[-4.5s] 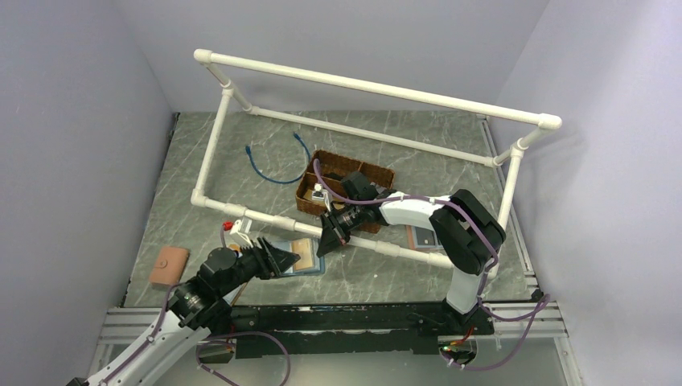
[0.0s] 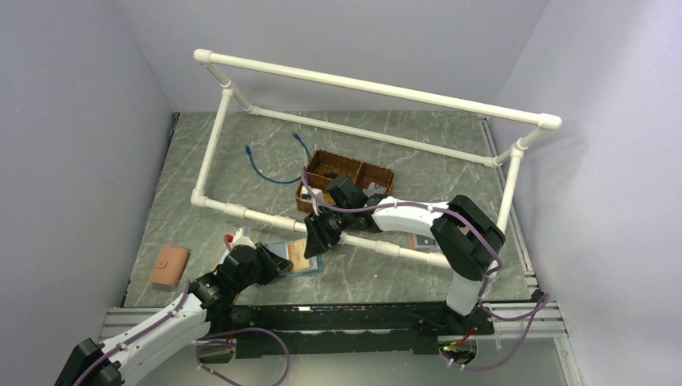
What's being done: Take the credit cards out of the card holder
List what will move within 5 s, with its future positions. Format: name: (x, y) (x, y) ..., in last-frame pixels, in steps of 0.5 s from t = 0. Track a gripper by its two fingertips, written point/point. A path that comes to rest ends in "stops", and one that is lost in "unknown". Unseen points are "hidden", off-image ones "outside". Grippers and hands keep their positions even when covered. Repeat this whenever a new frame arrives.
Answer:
blue card holder: (293, 258) (293, 258) (293, 258) (293, 258) (292, 258) (290, 257) (286, 252) (282, 247) (278, 254) stops
gold credit card: (298, 255) (298, 255) (298, 255) (298, 255) (297, 254) (295, 253) (295, 250) (294, 247) (286, 252) stops
left gripper: (292, 262)/(289, 267) (292, 262)/(289, 267) (292, 262)/(289, 267) (292, 262)/(289, 267) (292, 262)/(289, 267) (292, 261)/(289, 265) (292, 253)/(288, 257) (292, 245)/(288, 250) (291, 252)/(288, 256) stops

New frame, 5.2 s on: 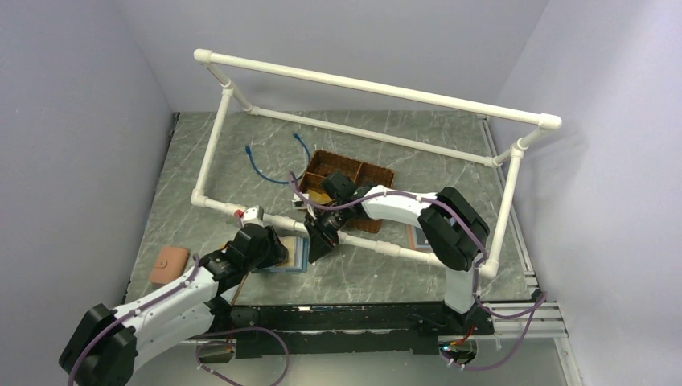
blue card holder: (279, 254) (289, 261) (297, 266) (298, 267) (298, 268) (298, 268) (297, 266) (296, 263) (296, 261) stops
gold credit card: (288, 252) (298, 256) (304, 259) (305, 260) (304, 260) (303, 260) (305, 257) stops
left gripper: (288, 252)/(285, 259) (295, 259)/(291, 264) (300, 263)/(297, 267) (302, 260)/(296, 267) (302, 259)/(296, 266) (300, 259)/(295, 265) (301, 255)/(294, 265) (301, 251)/(291, 261) (299, 251)/(292, 258) (297, 251)/(294, 254) (300, 251)/(297, 254)

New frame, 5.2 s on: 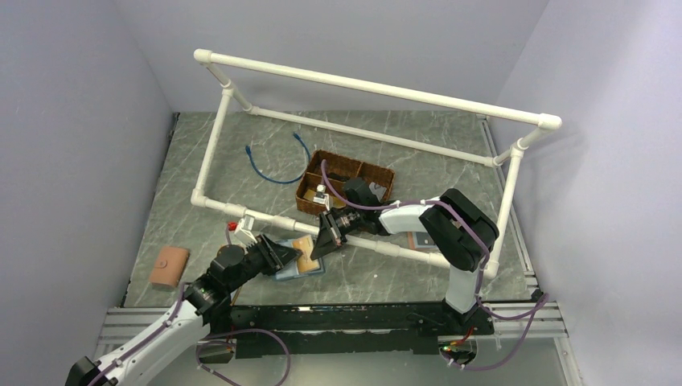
blue card holder: (295, 258) (295, 251) (297, 254) (298, 258) (300, 266) (301, 273) stops
gold credit card: (306, 254) (307, 253) (309, 258) (310, 263) (306, 268) (302, 273) (295, 269) (293, 263) (303, 261) (312, 258) (313, 258)
left gripper: (302, 252)/(298, 255) (300, 246)/(297, 251) (302, 251)/(299, 255) (303, 256)/(300, 259) (299, 261)/(297, 264) (296, 265)/(294, 269) (289, 262)/(287, 265) (288, 257)/(285, 260) (300, 253)/(297, 256) (310, 249)/(307, 253) (310, 249)/(307, 252)
right gripper: (310, 258)/(313, 259) (312, 260)/(315, 261) (310, 260)/(314, 261) (311, 257)/(314, 258) (314, 257)/(318, 262) (317, 258)/(321, 266) (316, 262)/(320, 271) (315, 262)/(319, 272) (318, 253)/(323, 264) stops

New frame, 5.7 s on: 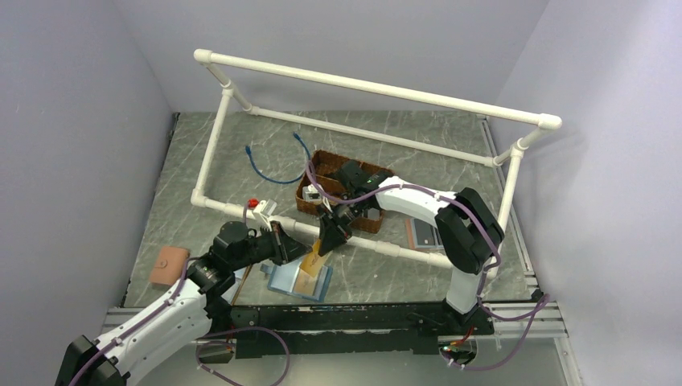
gold credit card: (314, 258) (328, 234) (345, 197) (334, 189) (331, 197) stops
left gripper: (310, 248)/(307, 252) (310, 233)/(303, 241) (304, 217)/(298, 231) (296, 215)/(292, 231) (296, 215)/(292, 231) (302, 222)/(299, 235) (313, 235)/(311, 247) (326, 255)/(321, 272) (329, 264)/(323, 278) (329, 267)/(323, 281) (329, 269)/(324, 284)
right gripper: (319, 253)/(322, 255) (332, 231)/(335, 232) (350, 195)/(353, 197) (339, 187)/(343, 190) (335, 187)/(343, 191) (341, 196)/(346, 210) (352, 208)/(352, 233) (356, 210)/(360, 239) stops

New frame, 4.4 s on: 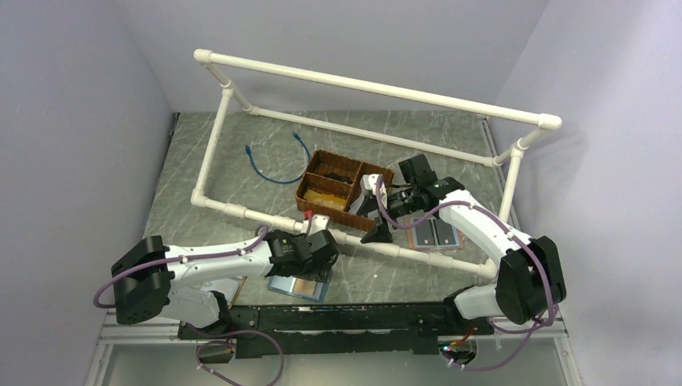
left gripper: (329, 267)/(323, 280) (329, 268)/(324, 283) (332, 270)/(326, 286) (336, 270)/(330, 287) (337, 271)/(328, 286) (332, 271)/(323, 284) (324, 270)/(317, 282) (315, 267)/(308, 278) (310, 267)/(305, 278) (307, 268)/(301, 278) (305, 268)/(299, 277)
right gripper: (357, 212)/(361, 242) (357, 213)/(362, 243) (358, 214)/(364, 244) (360, 216)/(365, 246) (360, 218)/(365, 247) (360, 218)/(365, 248) (360, 219)/(365, 249) (358, 221)/(365, 250) (350, 235)/(359, 262) (336, 246)/(344, 266) (318, 252)/(321, 261)

